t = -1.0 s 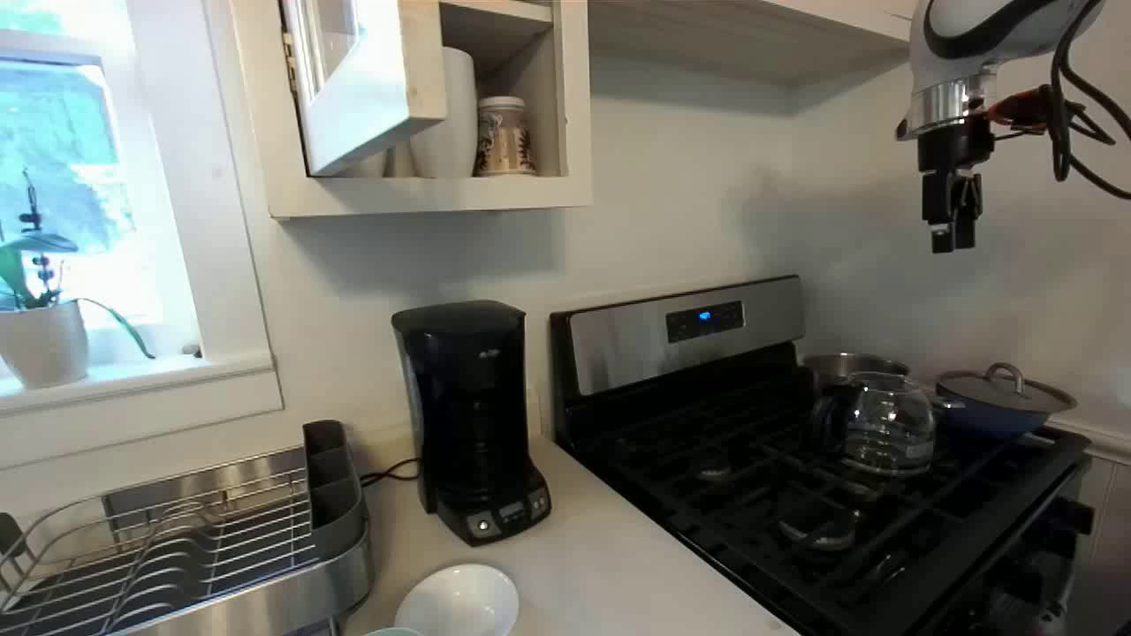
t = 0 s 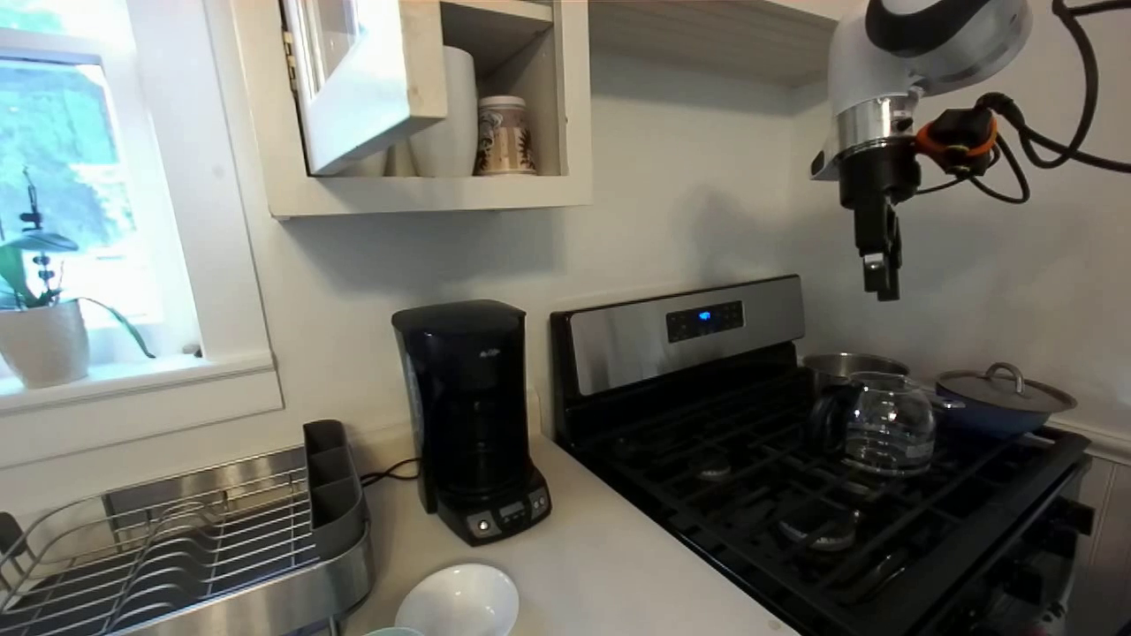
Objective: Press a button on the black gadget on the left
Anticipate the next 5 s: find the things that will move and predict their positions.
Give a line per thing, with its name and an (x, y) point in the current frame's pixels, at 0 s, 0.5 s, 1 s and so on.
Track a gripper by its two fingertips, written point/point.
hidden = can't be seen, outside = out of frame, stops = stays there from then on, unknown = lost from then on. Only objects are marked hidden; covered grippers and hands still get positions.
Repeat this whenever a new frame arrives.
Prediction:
gripper: (890, 301)/(877, 294) (877, 351)/(856, 324) (873, 362)/(853, 332) (839, 399)/(807, 375) (740, 476)/(704, 472) (663, 515)/(655, 514) (608, 517)/(608, 516) (582, 529)/(581, 529) (583, 532)/(583, 531) (554, 537)/(553, 537) (534, 526)/(534, 526)

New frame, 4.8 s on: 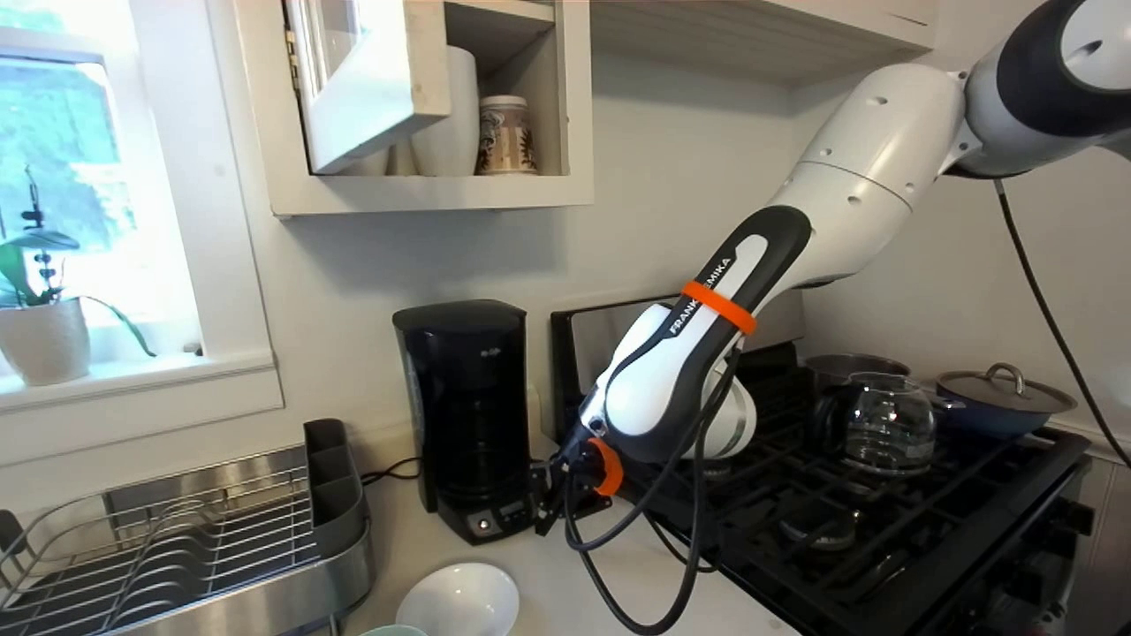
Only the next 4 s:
gripper: (539, 530)/(539, 530) (531, 524)/(531, 523) (529, 522)/(529, 521) (524, 521)/(523, 521) (524, 520)/(524, 519) (528, 514)/(528, 514) (529, 511)/(528, 511) (531, 505)/(530, 505) (562, 460)/(543, 454)

